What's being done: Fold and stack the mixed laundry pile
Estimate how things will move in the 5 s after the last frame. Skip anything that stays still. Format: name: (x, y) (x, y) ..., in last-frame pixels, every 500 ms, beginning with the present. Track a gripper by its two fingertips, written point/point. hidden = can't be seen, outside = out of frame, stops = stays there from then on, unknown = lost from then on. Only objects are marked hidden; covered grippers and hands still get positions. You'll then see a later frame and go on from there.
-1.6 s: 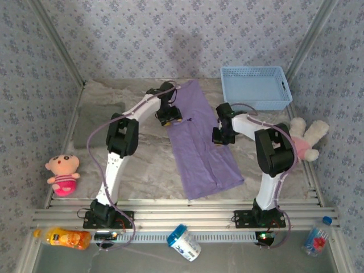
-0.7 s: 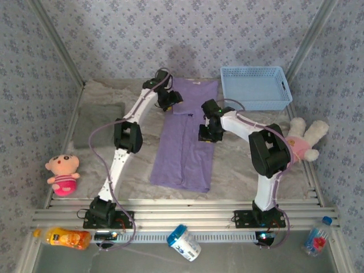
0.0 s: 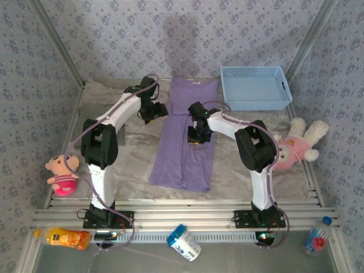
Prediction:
purple T-shirt: (187, 136) (186, 136) (185, 136) (184, 136) (186, 137) (187, 137) (189, 138) (190, 138) (191, 138) (191, 132) (191, 122)
robot's left gripper: (154, 121)/(164, 116) (148, 140)/(159, 135) (151, 148)/(162, 143) (150, 156)/(162, 152) (161, 169)/(170, 167) (157, 167)/(168, 164) (151, 185)/(161, 183) (155, 188)/(165, 187) (159, 187)/(160, 187) (166, 171)/(166, 171) (164, 143)/(164, 143)
robot's right gripper: (191, 142)/(195, 142) (192, 140)/(192, 140) (184, 141)/(189, 142) (198, 131)/(203, 133) (205, 131)/(211, 133) (206, 129)/(217, 132) (209, 173)/(221, 174) (206, 184)/(217, 185) (209, 186)/(210, 186) (210, 171)/(210, 171) (214, 146)/(214, 146)

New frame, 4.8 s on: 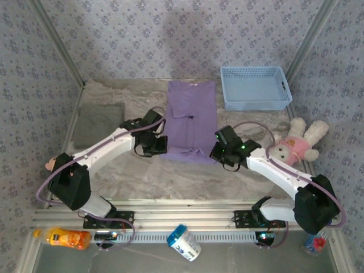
purple T-shirt: (191, 123) (191, 121) (191, 118) (191, 117) (188, 118) (179, 129) (172, 143) stops
robot's left gripper: (164, 152)/(165, 152) (164, 132)/(164, 132) (164, 120)/(172, 117) (165, 131)/(170, 129) (168, 143)/(172, 142) (159, 158)/(163, 157) (146, 167)/(153, 166) (146, 177)/(152, 177) stops
robot's right gripper: (215, 156)/(216, 156) (211, 130)/(211, 130) (210, 118)/(216, 122) (203, 130)/(207, 131) (203, 145)/(206, 146) (200, 159)/(203, 160) (194, 156)/(195, 156) (178, 151)/(178, 151) (185, 129)/(185, 129) (174, 160)/(174, 160) (181, 139)/(182, 139)

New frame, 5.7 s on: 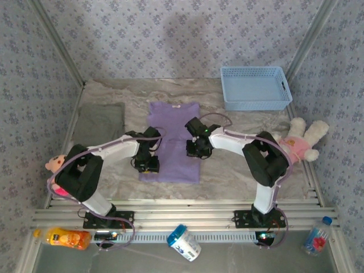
purple T-shirt: (172, 143) (173, 141) (173, 140) (173, 140) (173, 140) (173, 140) (174, 140) (174, 141) (172, 147) (171, 146) (172, 133)
robot's left gripper: (149, 172)/(155, 172) (152, 167)/(159, 167) (141, 167)/(152, 166) (141, 180)/(150, 178) (141, 182)/(149, 180) (139, 177)/(148, 175) (141, 177)/(148, 176) (150, 172)/(150, 172) (146, 182)/(146, 182) (144, 172)/(144, 172) (146, 142)/(147, 142)
robot's right gripper: (191, 154)/(192, 155) (199, 136)/(203, 137) (193, 162)/(204, 162) (193, 172)/(203, 174) (194, 172)/(203, 174) (199, 173)/(202, 173) (199, 173)/(201, 173) (199, 172)/(200, 173) (194, 184)/(195, 184) (194, 174)/(194, 174) (197, 139)/(197, 139)

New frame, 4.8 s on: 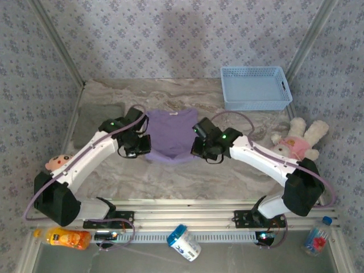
purple T-shirt: (172, 136) (173, 129) (173, 126) (173, 126) (176, 126) (187, 138) (192, 145) (192, 145) (192, 144) (193, 146) (194, 147)
robot's left gripper: (146, 152)/(147, 152) (147, 130)/(148, 130) (140, 115)/(151, 110) (147, 123)/(156, 119) (153, 146)/(163, 143) (150, 146)/(159, 144) (158, 126)/(168, 125) (164, 140)/(168, 139) (173, 147)/(173, 147) (175, 147)/(175, 147) (177, 147)/(177, 147)
robot's right gripper: (197, 153)/(197, 153) (194, 120)/(194, 121) (185, 93)/(194, 101) (189, 103)/(196, 107) (187, 126)/(194, 128) (189, 150)/(196, 152) (183, 140)/(191, 142) (209, 156)/(219, 158) (210, 154)/(212, 154) (219, 157)/(219, 158) (218, 161)/(218, 161)

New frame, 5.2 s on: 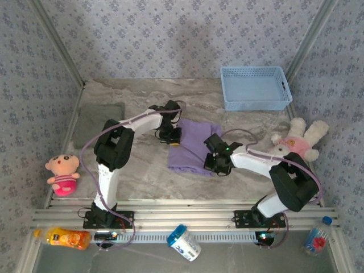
purple T-shirt: (195, 147) (193, 148) (193, 148) (193, 149) (196, 152) (200, 156) (201, 158) (201, 158) (201, 158) (202, 158) (204, 165)
robot's left gripper: (176, 144)/(177, 144) (164, 127)/(175, 125) (161, 155)/(167, 154) (160, 164)/(165, 164) stops
robot's right gripper: (211, 168)/(211, 168) (207, 148)/(218, 152) (210, 126)/(217, 129) (206, 127)/(213, 130) (207, 130)/(211, 131) (220, 130)/(220, 130) (223, 141)/(229, 145) (224, 136)/(229, 139) (223, 138)/(230, 141) (226, 136)/(226, 136) (238, 158)/(238, 158)

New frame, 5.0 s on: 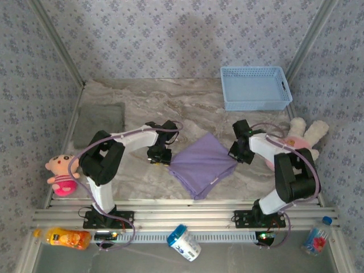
purple T-shirt: (204, 165) (202, 164) (198, 163) (193, 156) (190, 146) (189, 142) (186, 144) (182, 147) stops
robot's left gripper: (158, 164)/(165, 165) (158, 155)/(169, 156) (164, 139)/(177, 141) (164, 144)/(177, 145) (162, 142)/(170, 141) (174, 128)/(174, 128) (165, 142)/(166, 142) (152, 147)/(164, 144) (150, 139)/(162, 138) (156, 142)/(168, 142) (157, 143)/(167, 143)
robot's right gripper: (238, 158)/(238, 159) (234, 148)/(246, 154) (218, 162)/(231, 168) (209, 148)/(210, 148) (198, 129)/(200, 129) (200, 134)/(207, 135) (202, 154)/(206, 155) (203, 134)/(214, 136) (202, 146)/(215, 150) (205, 148)/(213, 150) (206, 148)/(211, 150)

